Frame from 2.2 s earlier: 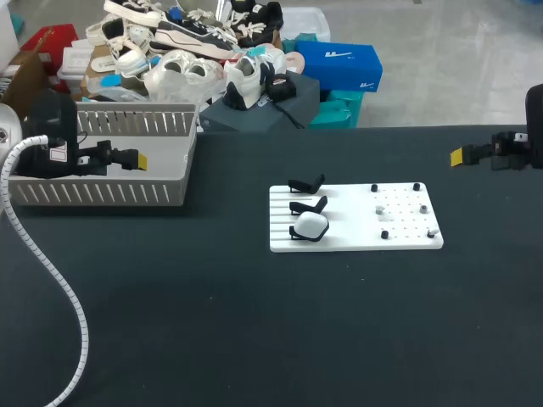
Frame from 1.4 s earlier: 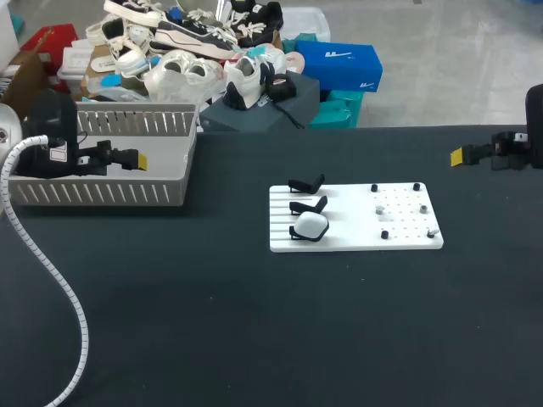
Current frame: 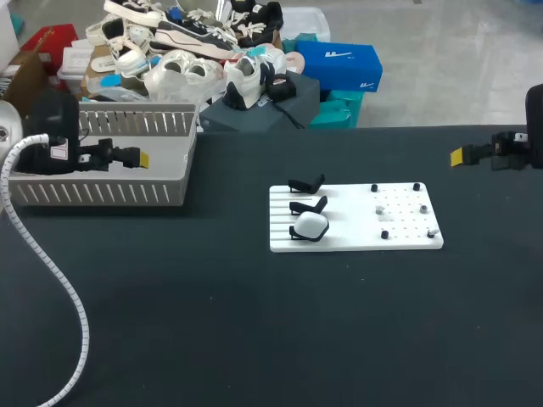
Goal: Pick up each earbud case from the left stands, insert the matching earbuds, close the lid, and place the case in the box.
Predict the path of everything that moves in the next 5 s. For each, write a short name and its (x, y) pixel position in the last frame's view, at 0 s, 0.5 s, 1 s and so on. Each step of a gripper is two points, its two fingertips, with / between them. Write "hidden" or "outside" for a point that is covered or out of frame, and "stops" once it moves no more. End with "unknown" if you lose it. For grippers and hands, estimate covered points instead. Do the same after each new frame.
robot's left gripper: (108, 167)/(146, 163) (112, 154)/(147, 162) (134, 141)/(154, 166) (182, 154)/(183, 191) (222, 186)/(219, 222) (249, 199)/(249, 235) (270, 211)/(272, 233) (291, 210)/(293, 236) (297, 213)/(300, 237) (305, 214)/(307, 239) (308, 216)/(310, 236)

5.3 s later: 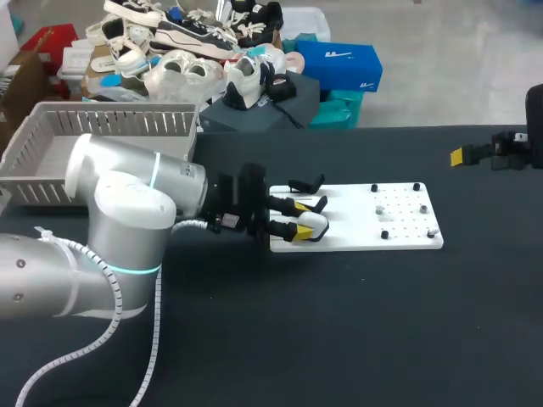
white earbud case: (311, 226) (311, 224) (309, 220) (299, 206) (295, 199) (299, 209) (301, 211) (306, 214) (321, 220) (330, 217) (331, 215)
robot's left gripper: (309, 216)/(311, 233) (309, 219)/(311, 233) (309, 220)/(310, 230) (300, 205)/(299, 215) (296, 196)/(295, 207) (305, 208)/(304, 221) (306, 208)/(305, 221) (307, 211)/(306, 224) (326, 217)/(325, 231) (333, 212)/(332, 225) (333, 211)/(333, 224)
robot's right gripper: (455, 161)/(492, 165) (455, 161)/(492, 165) (455, 161)/(492, 165) (455, 161)/(492, 165) (455, 161)/(492, 165) (455, 161)/(493, 165) (455, 161)/(492, 165) (455, 161)/(492, 165) (449, 173)/(485, 172) (413, 181)/(449, 170) (386, 198)/(421, 184)

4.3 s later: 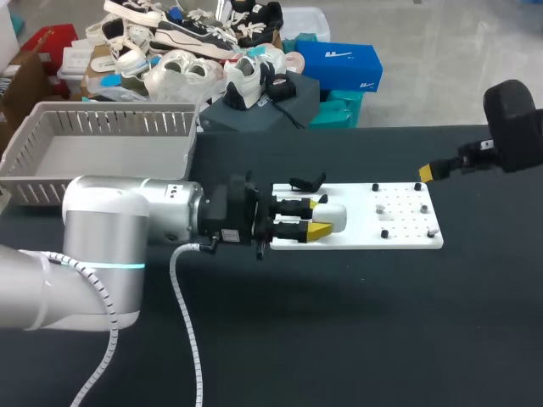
robot's right gripper: (426, 176)/(462, 168) (397, 189)/(433, 177) (372, 206)/(407, 192) (364, 231)/(401, 216) (338, 236)/(378, 221) (340, 232)/(382, 221) (341, 227)/(384, 216) (339, 226)/(382, 215) (339, 224)/(382, 214) (339, 223)/(382, 213) (339, 216)/(383, 207)

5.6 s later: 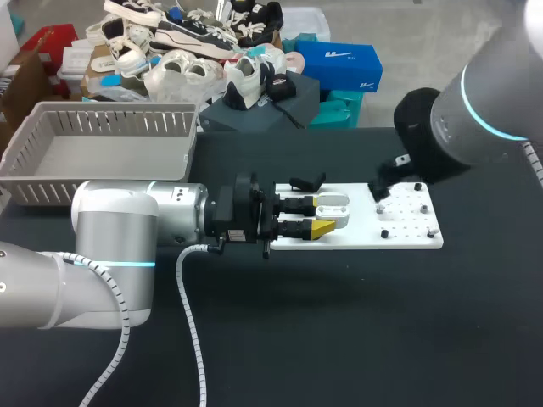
white earbud: (433, 232) (433, 232) (433, 232) (433, 232) (433, 232) (433, 232) (433, 232) (433, 232) (428, 226) (418, 209) (407, 192)
robot's right gripper: (380, 197)/(428, 179) (417, 226)/(472, 208) (421, 239)/(463, 225) (426, 236)/(450, 227) (428, 236)/(449, 228) (430, 235)/(447, 229) (430, 236)/(445, 230) (430, 236)/(444, 231) (433, 235)/(440, 232) (425, 223)/(432, 219) (406, 198)/(415, 194)

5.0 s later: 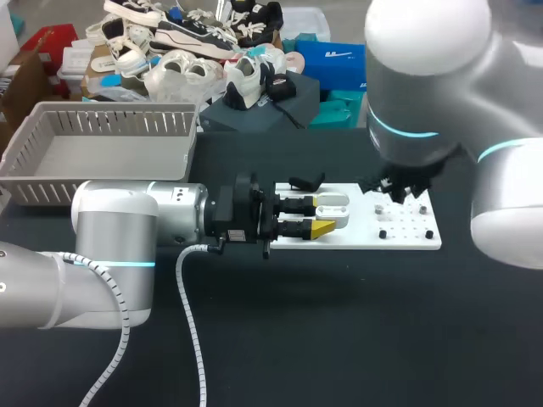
white earbud: (407, 192) (377, 186) (352, 195) (350, 202) (354, 208) (358, 213) (358, 210) (356, 205) (341, 201) (337, 202) (335, 203)
robot's right gripper: (406, 198)/(415, 194) (375, 193)/(384, 189) (348, 206)/(358, 203) (345, 205)/(355, 201) (355, 206)/(365, 204) (362, 218)/(373, 219) (356, 218)/(367, 219) (357, 211)/(366, 213) (342, 205)/(352, 207) (340, 205)/(349, 207) (334, 207)/(343, 209)

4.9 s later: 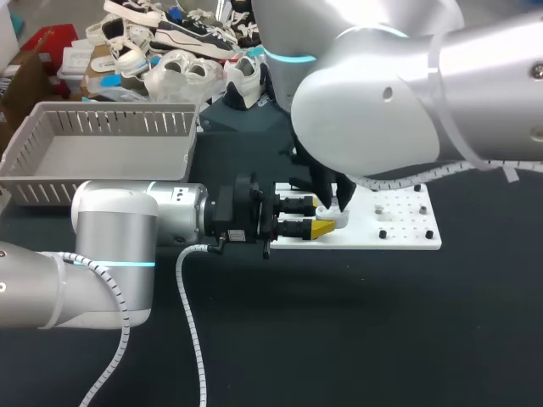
robot's right gripper: (335, 206)/(344, 208) (336, 207)/(345, 209) (338, 209)/(347, 210) (333, 211)/(348, 214) (318, 201)/(338, 204) (361, 190)/(382, 195) (427, 195)/(457, 204) (423, 195)/(451, 207) (396, 191)/(432, 208) (378, 194)/(409, 207) (374, 198)/(401, 209)

